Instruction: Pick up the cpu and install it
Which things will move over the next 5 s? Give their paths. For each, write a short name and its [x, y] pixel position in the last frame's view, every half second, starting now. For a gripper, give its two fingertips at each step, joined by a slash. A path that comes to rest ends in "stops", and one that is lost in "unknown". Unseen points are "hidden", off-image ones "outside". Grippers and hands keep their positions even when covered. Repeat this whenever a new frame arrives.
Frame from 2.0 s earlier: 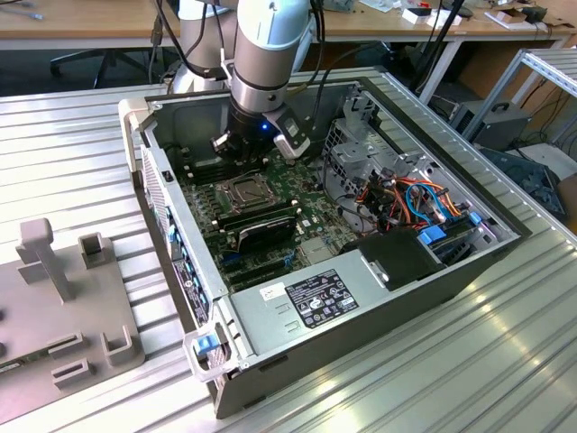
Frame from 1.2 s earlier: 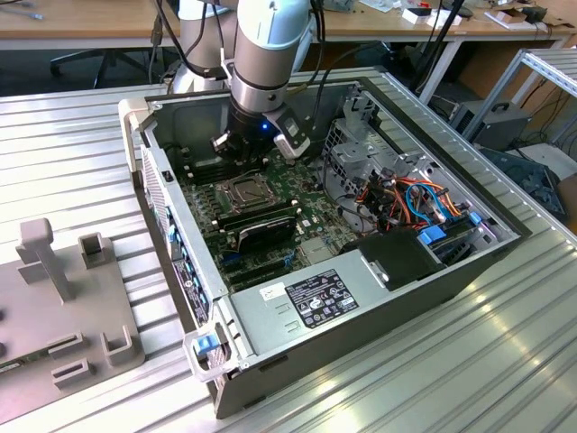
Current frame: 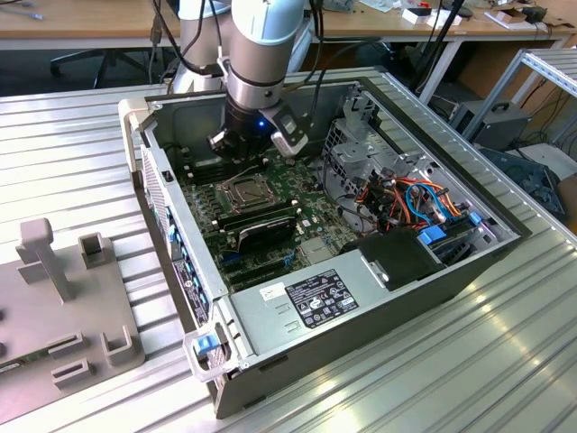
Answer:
gripper: [243, 166]/[243, 166] [237, 167]/[237, 168] [234, 167]/[233, 167] [234, 163]/[234, 164] stops

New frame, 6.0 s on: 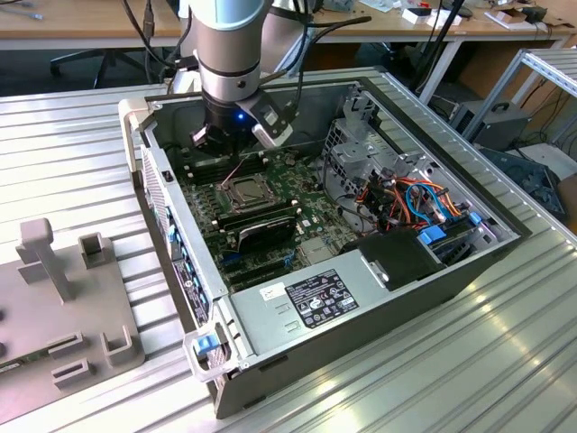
gripper: [234, 162]/[233, 162] [236, 162]/[235, 163] [238, 163]/[237, 163] [238, 165]/[238, 165] [239, 167]/[238, 167] [239, 167]/[239, 167] [239, 168]/[239, 168] [239, 169]/[239, 169] [240, 171]/[240, 171] [243, 171]/[243, 171] [246, 171]/[245, 171]

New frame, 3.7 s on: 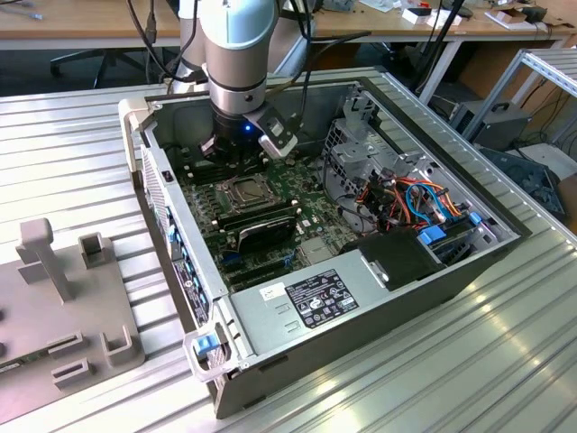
gripper: [240, 170]/[239, 170] [241, 171]/[241, 171] [245, 171]/[244, 171] [246, 171]/[245, 171] [247, 172]/[247, 172] [249, 172]/[248, 173] stops

